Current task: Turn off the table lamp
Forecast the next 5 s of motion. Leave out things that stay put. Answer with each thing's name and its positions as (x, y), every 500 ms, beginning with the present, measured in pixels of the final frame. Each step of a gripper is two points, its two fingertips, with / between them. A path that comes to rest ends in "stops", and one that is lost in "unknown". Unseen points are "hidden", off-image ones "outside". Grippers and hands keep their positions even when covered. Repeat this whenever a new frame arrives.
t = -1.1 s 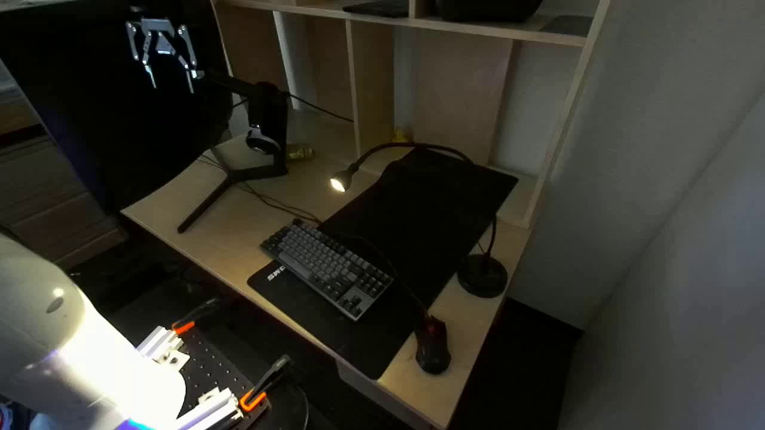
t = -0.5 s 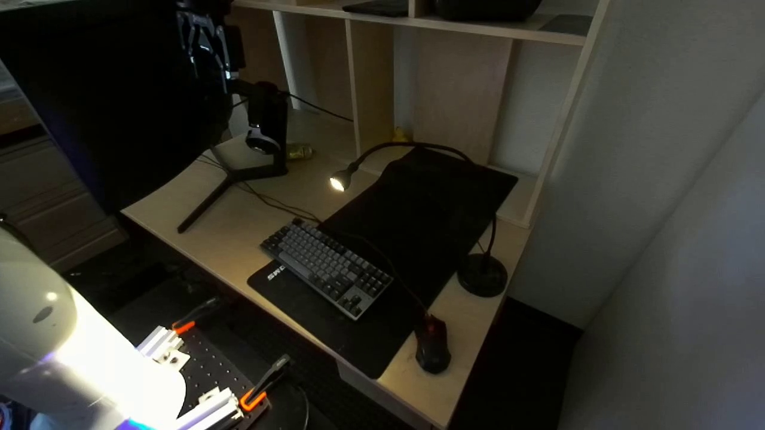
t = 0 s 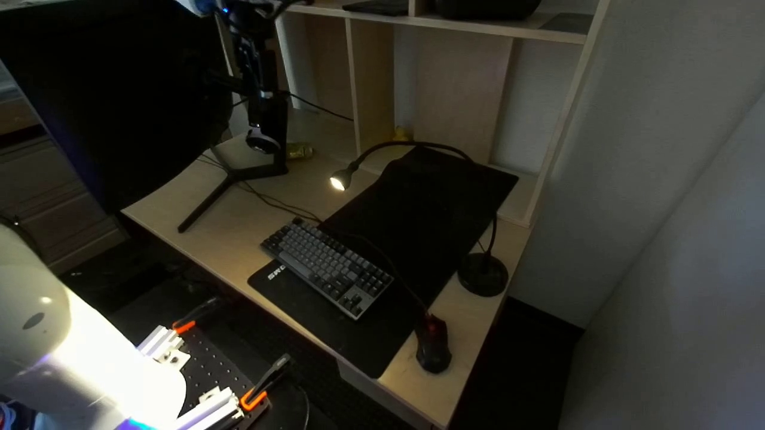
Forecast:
gripper: (269, 109)/(252, 94) (314, 131)/(302, 114) (362, 151)/(362, 134) (379, 149)/(384, 132) (412, 185)/(425, 169) (411, 194)/(428, 180) (421, 210)/(444, 199) (426, 211)/(450, 200) (429, 213)/(454, 203) (431, 208)/(455, 198) (444, 203)/(455, 198)

